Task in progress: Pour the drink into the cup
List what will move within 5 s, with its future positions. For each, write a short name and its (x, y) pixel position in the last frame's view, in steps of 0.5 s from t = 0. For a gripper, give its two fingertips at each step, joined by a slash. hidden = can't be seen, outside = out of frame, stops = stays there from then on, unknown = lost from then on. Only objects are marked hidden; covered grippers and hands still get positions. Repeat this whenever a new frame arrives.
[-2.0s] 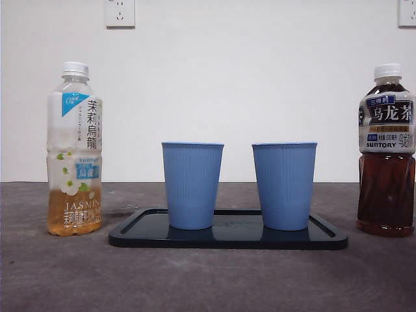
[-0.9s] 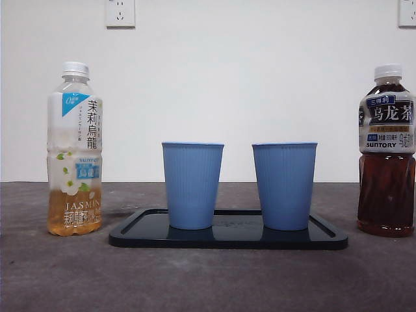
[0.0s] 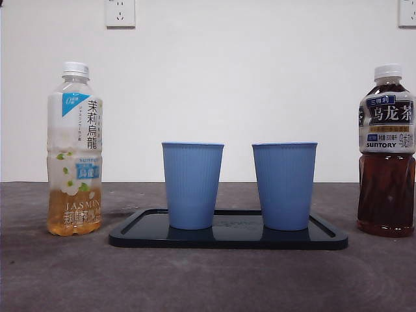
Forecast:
right gripper: outside outside outside outside outside (385, 49)/(415, 66) (369, 91)/(414, 104) (364, 113)/(410, 124) (361, 129)/(405, 137) (362, 134)/(398, 140) (365, 135)/(393, 139)

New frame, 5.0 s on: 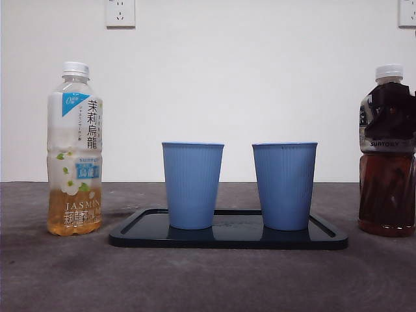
dark oolong tea bottle: (387, 153) (388, 154) (397, 108) (393, 103) (380, 105) (380, 103) (377, 108) (390, 79) (387, 100) (383, 123) (378, 147)
right gripper: (365, 135)/(393, 139) (361, 133)/(389, 137) (374, 104)/(394, 102) (377, 112)/(387, 105) (370, 125)/(373, 113) (372, 125)/(371, 112) (367, 129)/(370, 116) (369, 79)/(385, 77) (360, 86)/(386, 89) (358, 107)/(386, 111) (354, 129)/(381, 133)

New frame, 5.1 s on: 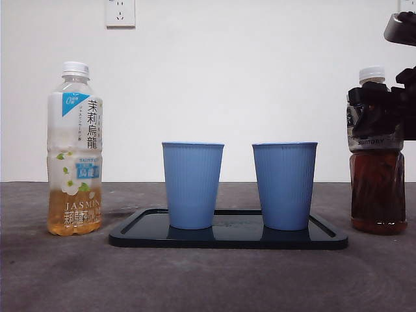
dark oolong tea bottle: (376, 152) (378, 152) (385, 152) (380, 153) stops
left gripper: outside outside outside outside outside (35, 50)/(6, 69) (70, 92)/(24, 110) (90, 122)/(43, 132) (107, 138)/(61, 146) (102, 139)/(63, 143) (96, 136)/(66, 139)
right gripper: (353, 134)/(380, 138) (351, 131)/(385, 136) (352, 103)/(398, 113) (374, 51)/(415, 65) outside outside outside outside outside outside outside

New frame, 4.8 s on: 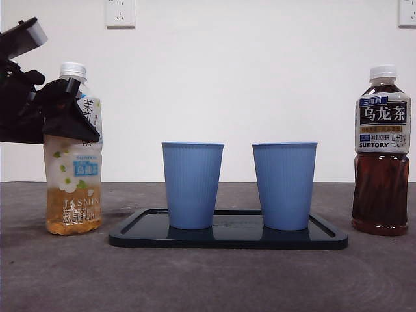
light jasmine tea bottle: (73, 151) (64, 145) (61, 127) (68, 110) (74, 116) (82, 121) (80, 121) (79, 118) (83, 111) (84, 112) (96, 126)
left gripper: (98, 138)/(68, 141) (93, 133)/(64, 134) (92, 120)/(65, 120) (99, 114)/(79, 109) (98, 131)/(86, 119) (100, 139)/(93, 126) (97, 143)/(94, 129) (96, 142)/(96, 129) (101, 135)/(102, 122) (103, 136)/(103, 122) (128, 137)/(113, 122)

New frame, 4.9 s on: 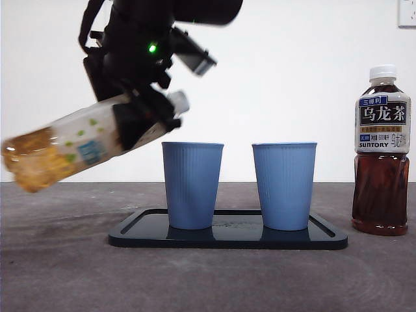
light jasmine tea bottle: (95, 138) (104, 48) (91, 105) (91, 140) (94, 150) stops
left gripper: (126, 150)/(113, 134) (137, 53)/(109, 43) (120, 101)/(89, 96) (116, 131)/(86, 130) (120, 141)/(90, 140) (107, 99)/(62, 101) (73, 20)/(13, 32) outside outside outside outside

